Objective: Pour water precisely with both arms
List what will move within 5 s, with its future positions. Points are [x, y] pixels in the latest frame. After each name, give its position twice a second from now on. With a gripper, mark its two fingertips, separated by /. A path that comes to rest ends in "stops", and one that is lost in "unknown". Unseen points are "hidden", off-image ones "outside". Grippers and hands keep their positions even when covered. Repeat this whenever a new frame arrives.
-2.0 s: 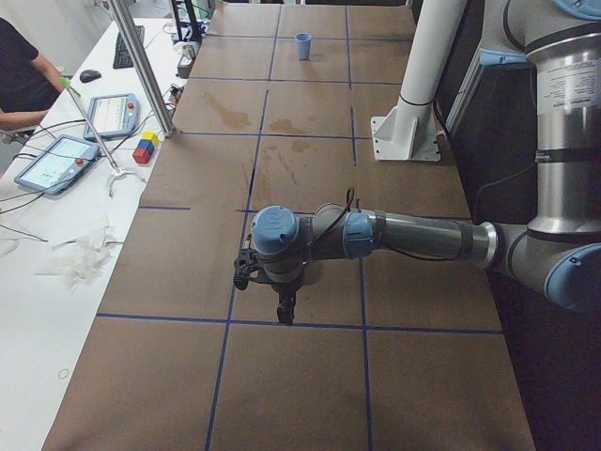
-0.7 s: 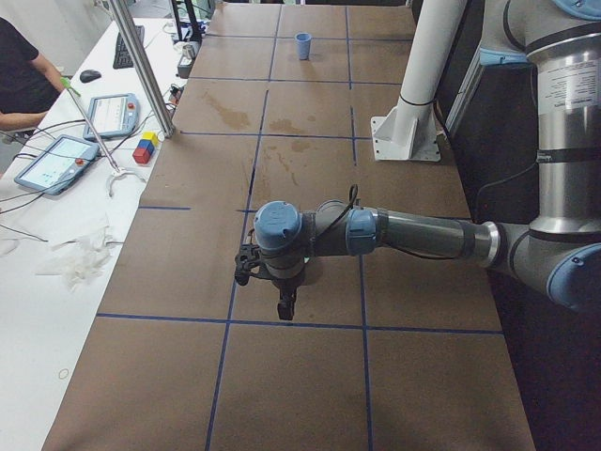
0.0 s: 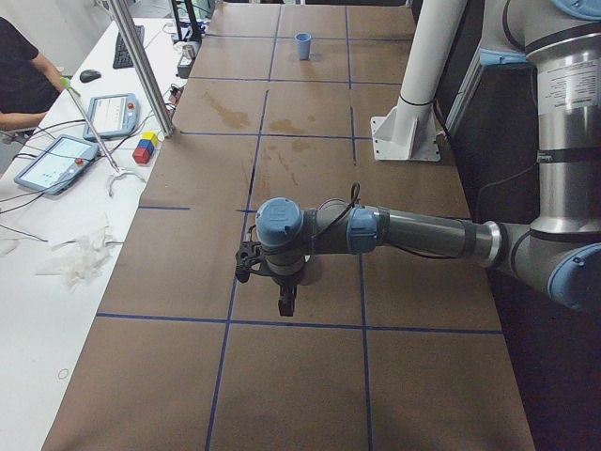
light green bowl: [293, 256] [293, 256] [293, 256] [293, 256] [293, 256] [293, 256] [292, 253] [289, 236] [286, 220] [287, 198] [292, 172]
robot's left gripper: [290, 309]/[295, 275] [287, 291]/[289, 261] [287, 283]/[287, 256] [291, 278]/[290, 252] [294, 282]/[294, 259] [297, 280]/[297, 264] [296, 275]/[297, 266] [295, 265]/[295, 264] [286, 238]/[286, 237] [284, 203]/[284, 203] [294, 172]/[294, 172]

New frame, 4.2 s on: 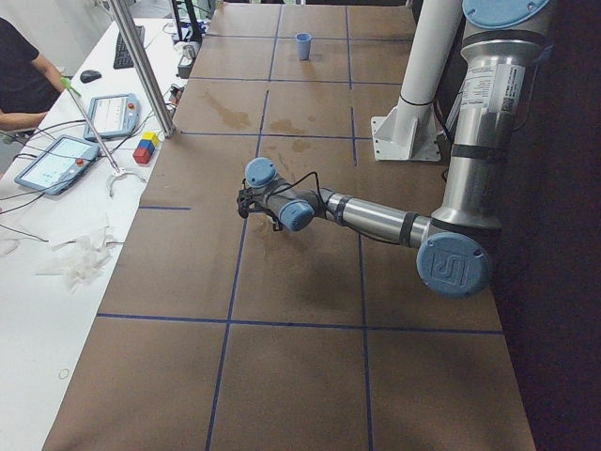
light green bowl: [285, 212] [289, 186] [294, 159] [299, 133] stops
robot's left gripper: [284, 222]/[284, 222] [288, 189]/[288, 188] [299, 159]/[299, 159] [300, 143]/[300, 142] [303, 139]/[303, 138] [303, 138]/[303, 138] [301, 141]/[301, 140] [297, 139]/[298, 126] [297, 134]/[297, 114] stops
robot's right gripper: [326, 0]/outside [326, 0]/outside [326, 1]/outside [326, 1]/outside [325, 1]/outside [325, 1]/outside [325, 1]/outside [324, 1]/outside [324, 11]/[319, 5] [320, 27]/[316, 21] [322, 37]/[320, 30]

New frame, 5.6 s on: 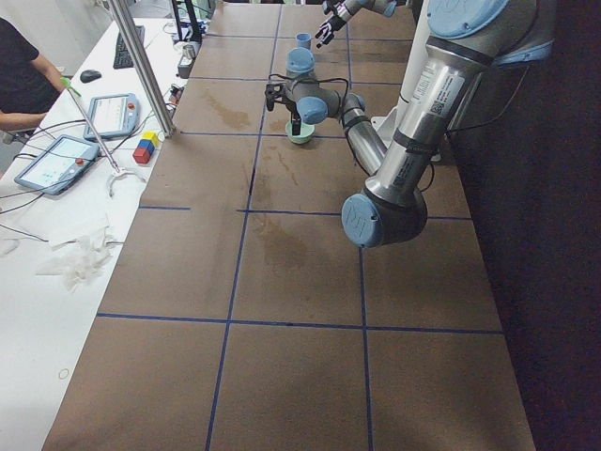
robot's right gripper: [318, 46]/[317, 37] [315, 44]/[314, 34] [311, 46]/[311, 35] [310, 49]/[310, 39] [310, 50]/[309, 40] [310, 51]/[309, 41] [307, 50]/[306, 40] [304, 50]/[304, 40] stops

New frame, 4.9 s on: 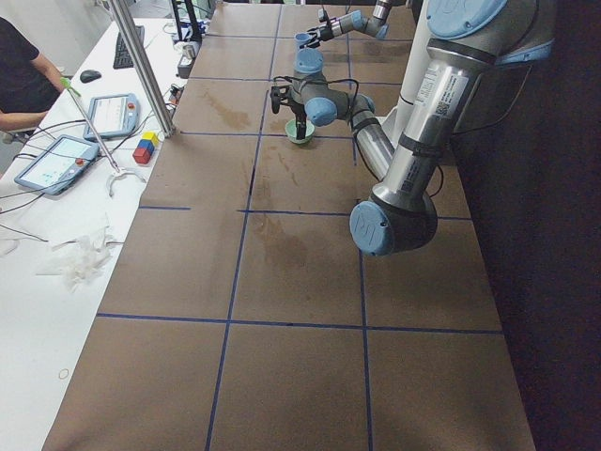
blue cup: [302, 46] [296, 51] [290, 56] [284, 61] [284, 74] [288, 82] [293, 90] [296, 96] hidden hidden hidden
robot's right gripper: [302, 48]/[301, 38] [299, 48]/[297, 38] [291, 59]/[288, 48] [285, 68]/[280, 56] [284, 82]/[279, 70] [294, 97]/[290, 82] [296, 103]/[290, 86] [297, 105]/[292, 87] stops

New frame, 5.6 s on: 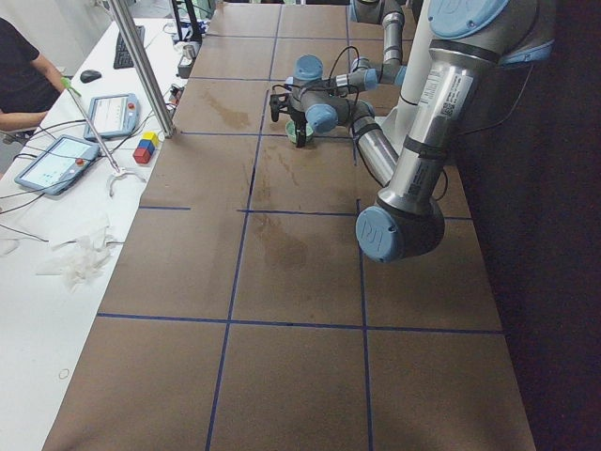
blue cup: [296, 92] [295, 91] [294, 90] [297, 88] [300, 87] [301, 75] [301, 62] [296, 50] [292, 46] [288, 42] [287, 41]
robot's right gripper: [298, 103]/[292, 91] [297, 101]/[291, 91] [296, 102]/[290, 88] [298, 104]/[291, 86] [299, 98]/[293, 82] [302, 84]/[299, 71] [301, 68]/[299, 58] [294, 54]/[293, 44] [284, 45]/[286, 35] stops

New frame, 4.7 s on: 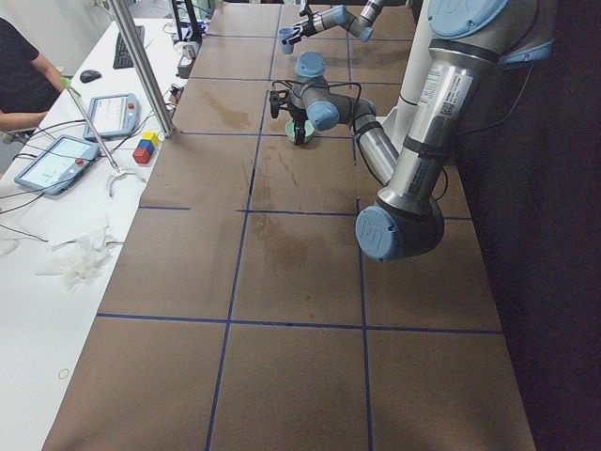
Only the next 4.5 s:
robot's right gripper: [284, 43]/[286, 35] [285, 44]/[287, 35] [286, 45]/[288, 37] [287, 47]/[289, 38] [288, 48]/[290, 38] [289, 48]/[291, 39] [295, 48]/[296, 39] [306, 47]/[306, 39] [316, 41]/[315, 35] [314, 30]/[312, 24]

